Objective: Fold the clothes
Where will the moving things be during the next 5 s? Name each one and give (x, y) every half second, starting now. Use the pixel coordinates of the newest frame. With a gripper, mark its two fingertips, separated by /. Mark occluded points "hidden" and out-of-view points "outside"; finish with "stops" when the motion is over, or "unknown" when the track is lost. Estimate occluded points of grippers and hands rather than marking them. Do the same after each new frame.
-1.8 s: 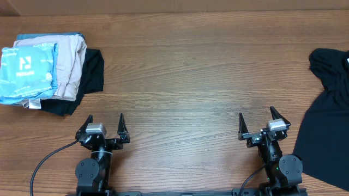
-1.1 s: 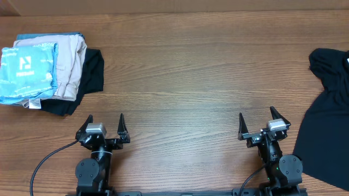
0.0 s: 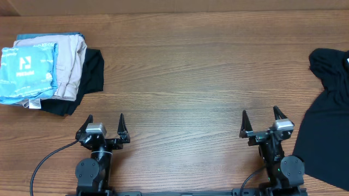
black t-shirt: (331, 121) (331, 121) (331, 121) (320, 115) (302, 106) (284, 97) (250, 96) (242, 96) (241, 97) (226, 100) (208, 104)
robot's right gripper: (244, 112)/(273, 107) (287, 82)/(327, 87) (327, 37)/outside (311, 54)/(326, 62) (311, 66)/(311, 66) (211, 64)/(211, 64) (138, 96)/(148, 93) (155, 61)/(155, 61) (160, 71)/(160, 71) (129, 99)/(129, 99) (167, 72)/(168, 72)

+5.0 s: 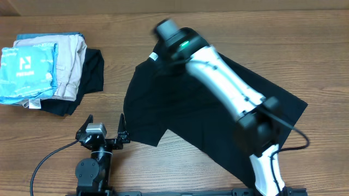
robot's right gripper: (167, 72)/(168, 72) (240, 52)/(246, 54) (216, 54)/(225, 56) (214, 61)/(219, 63) (216, 54)/(216, 54) (228, 19)/(228, 19) (229, 8)/(229, 8) (249, 22)/(249, 22) (234, 44)/(234, 44) (243, 29)/(243, 29) (300, 36)/(306, 39)

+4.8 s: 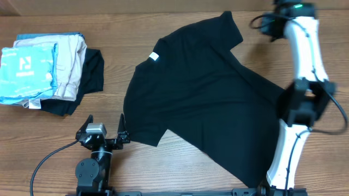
black t-shirt: (209, 99) (209, 99) (209, 99) (209, 99) (209, 99) (209, 99) (211, 99) (214, 98) (217, 97) stops
robot's right gripper: (266, 30)/(271, 31) (287, 54)/(296, 59) (283, 103)/(293, 107) (281, 106)/(294, 106) (279, 107)/(290, 106) (276, 112)/(285, 110) (284, 111)/(290, 110) (292, 99)/(292, 99) (311, 83)/(311, 83) (316, 66)/(333, 68) (312, 68)/(339, 77)

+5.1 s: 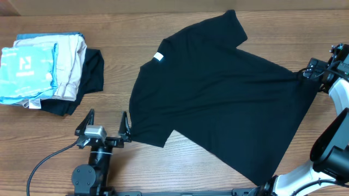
black t-shirt: (219, 96) (219, 96) (219, 96) (218, 96) (209, 94) (201, 93) (195, 91) (195, 91) (195, 91) (195, 91) (201, 91)
robot's left gripper: (93, 110)/(123, 111) (96, 44)/(129, 50) (178, 35)/(193, 46) (182, 43)/(182, 43) (150, 46)/(150, 46) (127, 19)/(128, 19) (115, 49)/(127, 46) (116, 52)/(131, 48) (119, 64)/(137, 61) stops
robot's right gripper: (312, 68)/(339, 77) (312, 67)/(339, 77) (312, 67)/(339, 77) (312, 67)/(339, 77) (312, 67)/(339, 77) (312, 67)/(339, 77) (314, 63)/(341, 72) (268, 86)/(282, 103) (240, 116)/(260, 131) (258, 138)/(258, 138) (274, 129)/(274, 129)

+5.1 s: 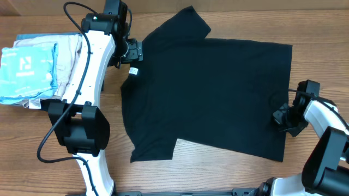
black t-shirt: (202, 91) (211, 93) (214, 94) (218, 95) (213, 93) (209, 91) stops
robot's left gripper: (118, 63)/(140, 59) (133, 50)/(146, 47) (182, 19)/(182, 19) (180, 31)/(181, 31) (163, 34)/(164, 34) (146, 26)/(165, 24) (121, 58)/(148, 49) (137, 102)/(167, 101) (143, 169)/(164, 165) (147, 170)/(168, 167) (148, 168)/(169, 165)
robot's right gripper: (279, 126)/(279, 126) (305, 122)/(306, 122) (303, 82)/(321, 103) (303, 82)/(321, 103) (303, 82)/(321, 103) (303, 82)/(321, 103) (303, 82)/(321, 103) (304, 79)/(321, 101) (302, 82)/(319, 103) (304, 100)/(317, 119) (295, 131)/(305, 152)

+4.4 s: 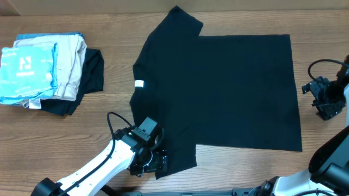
black t-shirt: (209, 91) (209, 91) (209, 91) (209, 91) (209, 91) (209, 91) (209, 90) (210, 84) (210, 79) (210, 74) (210, 72)
robot's left gripper: (146, 171)/(167, 168) (148, 168)/(169, 165) (148, 168)/(170, 165) (148, 167)/(170, 165) (149, 167)/(170, 165) (152, 170)/(164, 169) (151, 172)/(168, 170) (163, 171)/(163, 171) (154, 142)/(154, 142) (148, 95)/(148, 95) (150, 89)/(150, 89)
robot's right gripper: (304, 94)/(317, 113) (296, 129)/(307, 150) (291, 133)/(301, 155) (296, 135)/(302, 157) (296, 142)/(298, 150) (296, 145)/(297, 145) (296, 145)/(296, 145) (297, 145)/(297, 145) (297, 121)/(297, 121) (289, 91)/(289, 91) (288, 84)/(288, 84)

